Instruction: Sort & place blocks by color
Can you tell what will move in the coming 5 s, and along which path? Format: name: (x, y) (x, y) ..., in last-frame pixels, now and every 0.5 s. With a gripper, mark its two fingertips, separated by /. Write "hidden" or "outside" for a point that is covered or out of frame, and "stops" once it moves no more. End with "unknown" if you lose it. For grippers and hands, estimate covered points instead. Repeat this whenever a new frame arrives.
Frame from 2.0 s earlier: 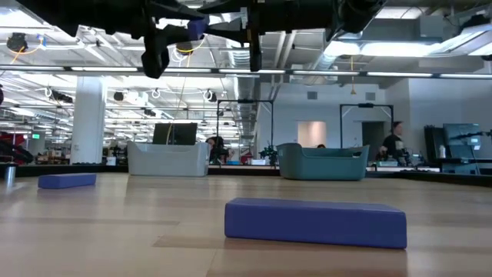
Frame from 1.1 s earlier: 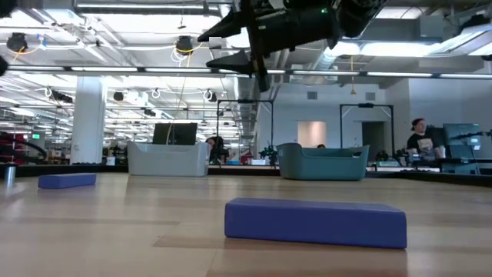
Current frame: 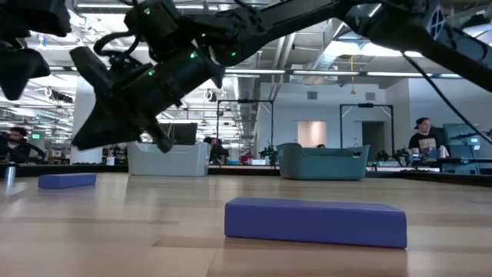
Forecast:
blue rectangular block: (67, 181) (60, 181) (80, 182) (144, 183) (154, 184) (154, 184) (134, 180) (134, 180) (134, 180) (151, 162) (153, 119)
robot's left gripper: (11, 98)/outside (42, 103)/(32, 91) (43, 103)/(34, 91) (51, 103)/(45, 91) (63, 98)/(58, 86) (61, 101)/(48, 91) (41, 109)/(26, 103) (56, 107)/(47, 102) (59, 106)/(54, 100) (84, 94)/(85, 85) (107, 54)/(113, 39)
robot's right gripper: (73, 139)/(80, 144) (83, 152)/(84, 152) (89, 186)/(89, 187) (181, 147)/(181, 148) (182, 140)/(191, 142) (126, 152)/(166, 160) (142, 196)/(180, 197) (160, 185)/(185, 176) (134, 179)/(155, 174) (157, 184)/(162, 183) (179, 126)/(183, 126)

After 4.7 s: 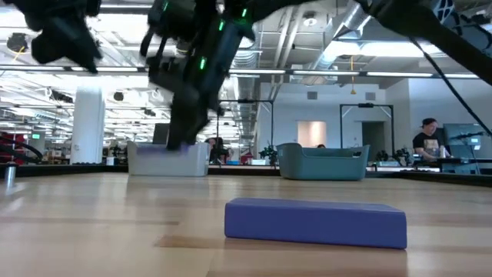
blue rectangular block: (163, 149) (146, 98) (191, 88) (237, 62) (251, 42) (252, 42) (249, 43) (229, 34) (220, 30) (218, 2) (204, 15)
robot's left gripper: (96, 74)/(100, 63) (107, 51)/(113, 33) (115, 47)/(121, 30) (191, 33)/(197, 13) (240, 55)/(246, 32) (250, 43)/(252, 33) (246, 42)/(247, 39) (218, 31)/(218, 28) (218, 30)/(219, 27) (217, 1)/outside (202, 10)/(202, 8)
robot's right gripper: (171, 155)/(176, 155) (160, 92)/(165, 95) (177, 146)/(184, 151) (246, 53)/(250, 56) (260, 50)/(264, 50) (261, 47)/(264, 47) (257, 48)/(268, 51) outside outside outside (362, 9)/(362, 9)

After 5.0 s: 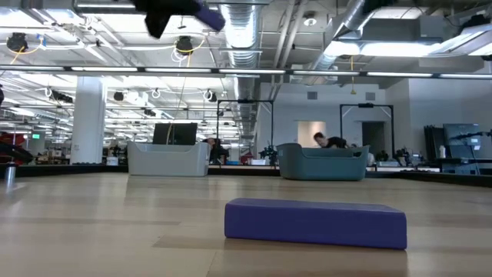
blue rectangular block: (204, 15) (159, 23) hidden hidden hidden hidden hidden hidden hidden hidden hidden
blue rectangular block: (315, 223) (315, 223) (315, 223) (315, 223) (315, 223) (315, 223) (315, 223) (315, 223) (306, 218) (276, 161) (241, 92)
robot's left gripper: (202, 10)/(202, 8) (166, 32)/(165, 29) outside outside outside outside (70, 17)/outside outside outside (159, 46)/(156, 26) (205, 60)/(211, 35)
robot's right gripper: (362, 9)/(362, 9) (325, 81)/(325, 81) (287, 113)/(287, 113) (245, 114)/(245, 114) (241, 127)/(242, 128) outside (241, 81)/(241, 82) (307, 120)/(300, 154) (323, 245)/(314, 231) (262, 164)/(265, 165) (245, 98)/(248, 99)

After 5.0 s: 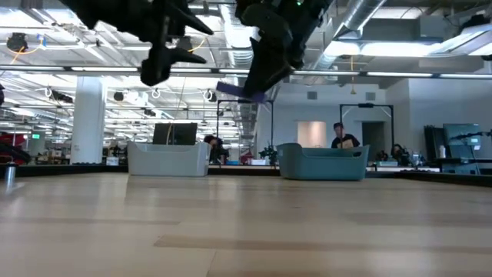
blue rectangular block: (241, 92) (234, 85) (234, 85) (208, 165) (210, 178) (207, 178) (214, 157) (225, 88) (218, 66) (213, 59) (65, 45)
robot's left gripper: (205, 60)/(211, 35) (218, 71)/(224, 55) (215, 79)/(222, 65) (208, 94)/(221, 70) (186, 80)/(195, 61) (157, 77)/(168, 60) (157, 78)/(168, 61) (193, 71)/(203, 46) (214, 82)/(222, 63) (217, 64)/(218, 61) (78, 59)/(77, 56)
robot's right gripper: (245, 98)/(248, 99) (236, 87)/(239, 87) (237, 85)/(239, 85) (228, 68)/(228, 68) (219, 100)/(225, 103) (198, 171)/(216, 173) (218, 188)/(223, 187) (223, 76)/(226, 76) (220, 68)/(223, 68) (218, 65)/(222, 64) (237, 56)/(250, 62)

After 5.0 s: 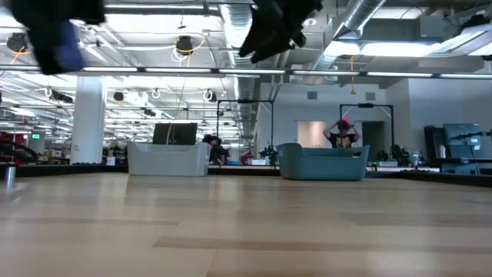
robot's left gripper: (78, 59)/(77, 56) outside outside (118, 71)/(111, 59) outside (196, 37)/(196, 37) (163, 32)/(163, 32) (142, 61)/(142, 61) (126, 62)/(125, 62) stops
robot's right gripper: (237, 56)/(250, 62) (268, 62)/(278, 69) outside/(282, 6) outside (355, 0)/(354, 3) (393, 21)/(393, 21) (411, 9)/(411, 10) (404, 37)/(403, 37) (419, 30)/(419, 30) (415, 47)/(411, 49) (415, 50)/(410, 53)

